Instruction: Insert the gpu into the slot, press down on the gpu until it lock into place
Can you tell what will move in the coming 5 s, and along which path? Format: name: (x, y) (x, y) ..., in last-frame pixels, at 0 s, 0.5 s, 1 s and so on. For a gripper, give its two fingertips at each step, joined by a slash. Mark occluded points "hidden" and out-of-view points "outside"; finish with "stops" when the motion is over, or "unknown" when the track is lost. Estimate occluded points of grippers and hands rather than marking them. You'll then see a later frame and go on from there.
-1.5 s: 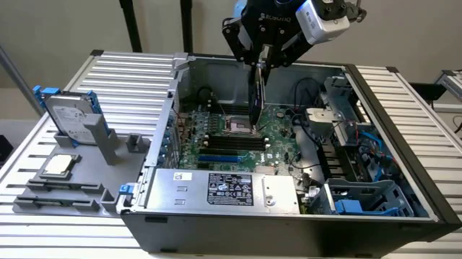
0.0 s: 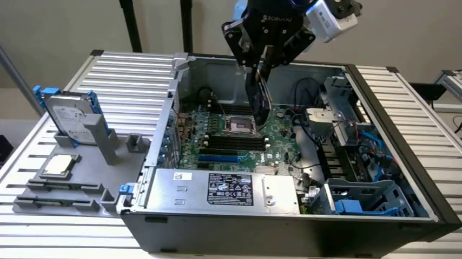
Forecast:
graphics card with black cooler: (256, 86) (255, 86) (255, 86) (254, 87) (253, 87) (252, 88) (252, 89) (251, 90) (250, 91) stops
gripper: (260, 79)/(251, 80) (259, 80)/(250, 81) (258, 80)/(250, 82) (258, 80)/(250, 82) (257, 81)/(250, 83) (257, 82)/(250, 85) (256, 82)/(250, 86) (256, 83)/(250, 87) (256, 85)/(251, 89) stops

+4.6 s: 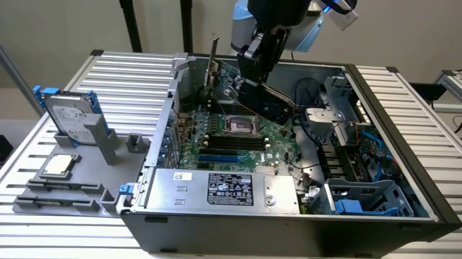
graphics card with black cooler: (250, 92) (250, 94) (250, 95) (250, 96) (252, 98) (253, 99) (253, 101) (250, 103) (240, 106) (233, 110) (229, 114)
gripper: (257, 86)/(252, 91) (257, 87)/(254, 92) (257, 88)/(255, 93) (257, 89)/(256, 95) (258, 90)/(257, 96) (259, 91)/(259, 97) (260, 93)/(261, 98) (257, 95)/(258, 101) (246, 98)/(247, 104) (240, 102)/(241, 108) (236, 106)/(237, 112)

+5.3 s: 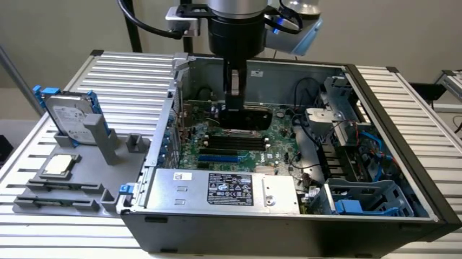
graphics card with black cooler: (227, 116) (225, 119) (224, 122) (223, 126) (221, 129) (220, 132) (220, 135) (219, 137) (219, 140) stops
gripper: (235, 108)/(235, 114) (233, 111)/(234, 117) (233, 114)/(233, 120) (231, 117)/(232, 123) (231, 121)/(231, 127) (231, 124)/(231, 130) (230, 127)/(231, 133) (230, 130)/(230, 136) (230, 133)/(230, 139) stops

